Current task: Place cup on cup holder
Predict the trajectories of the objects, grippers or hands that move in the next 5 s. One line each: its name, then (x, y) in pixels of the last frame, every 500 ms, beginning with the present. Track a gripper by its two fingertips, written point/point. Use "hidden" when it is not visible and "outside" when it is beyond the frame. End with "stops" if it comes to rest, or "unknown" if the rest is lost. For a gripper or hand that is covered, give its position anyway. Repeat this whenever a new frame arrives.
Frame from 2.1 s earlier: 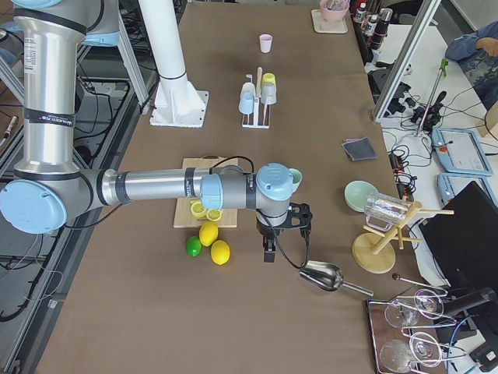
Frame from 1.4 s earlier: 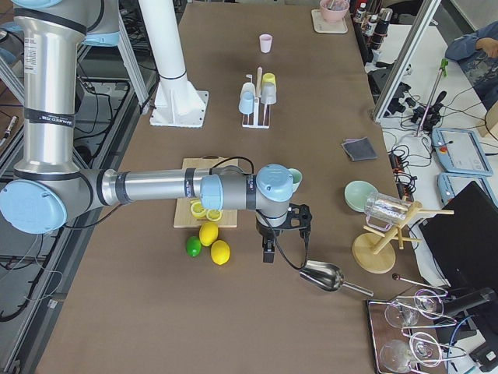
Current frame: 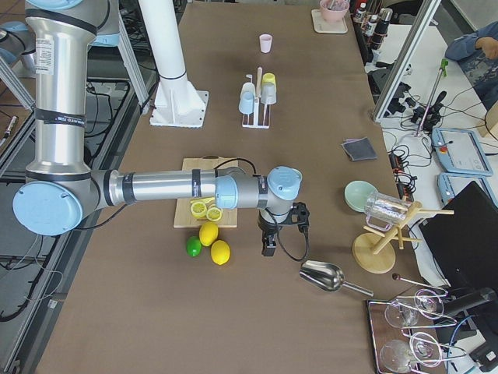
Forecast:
robot's left gripper: outside/(275, 1) outside/(275, 1) outside/(275, 1) outside/(275, 1) outside/(276, 1) outside/(277, 2) outside/(284, 7) outside/(288, 8) (290, 10)/(287, 17) (285, 22)/(282, 30) (280, 30)/(277, 38)
robot's right gripper: (263, 227)/(265, 251) (270, 206)/(277, 227) (282, 178)/(292, 195) (284, 160)/(297, 173) (288, 154)/(305, 162) (294, 155)/(314, 159) (292, 160)/(312, 163) (290, 169)/(311, 171) (290, 173)/(311, 174) (290, 170)/(311, 172) (288, 170)/(308, 172)

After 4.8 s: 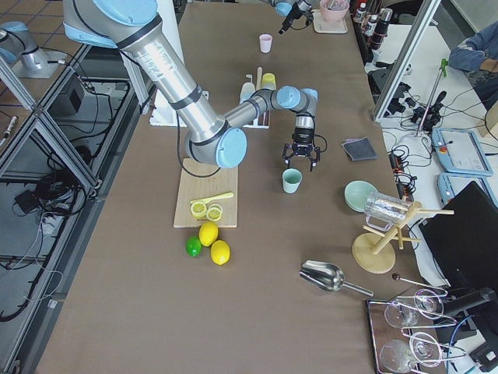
pink cup: (265, 43) (265, 43) (265, 43) (265, 43) (265, 43) (265, 43) (265, 43) (265, 43) (265, 43) (265, 40) (270, 31)
robot's left gripper: (282, 26)/(279, 34) (277, 36)/(274, 43) (273, 42)/(270, 49) (272, 44)/(268, 51) (271, 44)/(267, 51) (270, 44)/(267, 51) (269, 44)/(265, 51) (267, 44)/(264, 51) (266, 45)/(263, 51) (265, 43)/(262, 48) (269, 36)/(266, 40)
robot's right gripper: (289, 170)/(309, 172) (286, 170)/(306, 174) (282, 177)/(303, 180) (279, 180)/(300, 184) (278, 182)/(298, 186) (277, 184)/(297, 188) (276, 185)/(296, 189) (276, 186)/(297, 189) (276, 190)/(297, 193) (281, 194)/(296, 196) (293, 195)/(309, 196)

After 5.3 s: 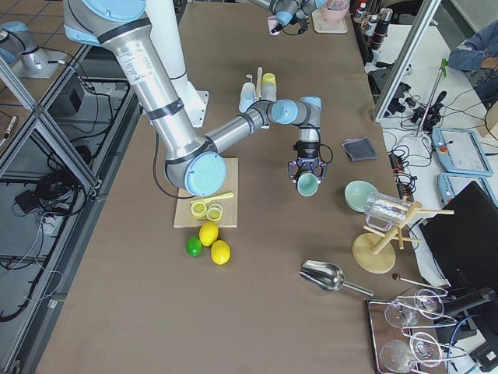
mint green cup: (307, 183) (308, 175) (306, 154) (303, 133) (297, 114) (287, 99) (277, 85) (272, 78) (273, 82) (273, 85) (273, 86)
pink cup: (274, 26) (278, 22) (282, 26) (286, 31) (290, 34) (293, 34) (296, 34) (290, 36) (273, 40) (259, 45) (256, 51)
robot's left gripper: (276, 29)/(271, 33) (281, 25)/(276, 29) (284, 25)/(278, 29) (291, 34)/(285, 39) (300, 36)/(294, 41) (305, 31)/(297, 36) (310, 33)/(302, 38) (301, 37)/(292, 41) (276, 41)/(266, 44) (265, 43)/(255, 46) (264, 50)/(254, 53)
robot's right gripper: (297, 190)/(314, 190) (299, 178)/(316, 178) (300, 156)/(316, 160) (296, 123)/(311, 128) (290, 87)/(303, 95) (281, 70)/(293, 79) (269, 70)/(280, 78) (272, 69)/(283, 76) (274, 75)/(285, 81) (275, 78)/(286, 84) (274, 80)/(285, 85)

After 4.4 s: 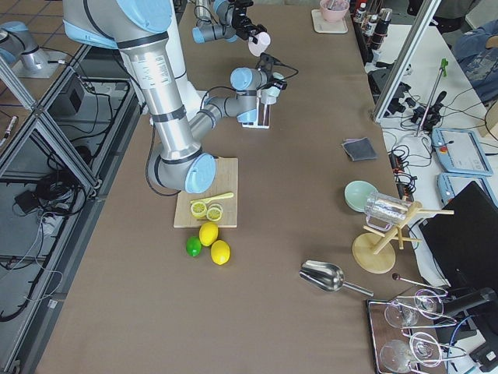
mint green cup: (273, 85) (273, 86) (272, 88) (270, 95) (268, 101) stops
pink cup: (259, 44) (257, 49) (254, 55) (251, 60) (248, 64) (248, 65) (248, 67) (248, 70) (247, 75) (247, 80) (247, 81)
robot's left gripper: (266, 41)/(256, 44) (264, 48)/(254, 51) (262, 56)/(252, 59) (258, 60)/(248, 63) (258, 61)/(248, 64) (258, 63)/(248, 66) (258, 65)/(248, 68) (258, 67)/(248, 70) (259, 65)/(247, 69) (261, 59)/(247, 64) (272, 52)/(258, 60)
robot's right gripper: (275, 78)/(286, 84) (274, 79)/(286, 85) (272, 80)/(284, 86) (270, 81)/(282, 87) (267, 79)/(282, 88) (266, 80)/(281, 88) (266, 75)/(280, 85) (265, 72)/(279, 82) (274, 83)/(287, 93) (289, 107)/(300, 120) (293, 139)/(301, 156)

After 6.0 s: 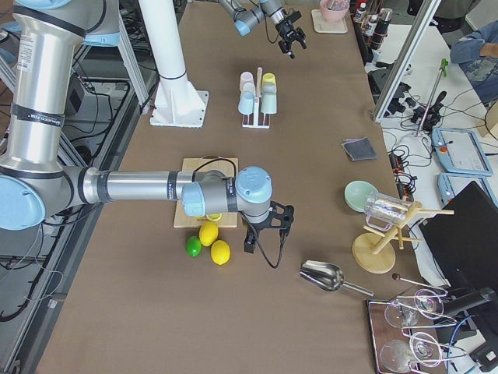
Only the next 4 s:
robot's left gripper: (305, 50)/(294, 59) (303, 50)/(293, 60) (304, 38)/(297, 47) (302, 31)/(296, 40) (302, 22)/(297, 30) (296, 15)/(293, 21) (289, 7)/(288, 14) outside outside
robot's right gripper: (260, 220)/(254, 245) (252, 226)/(246, 251) (246, 235)/(245, 262) (244, 241)/(242, 269) (244, 243)/(242, 270) stops

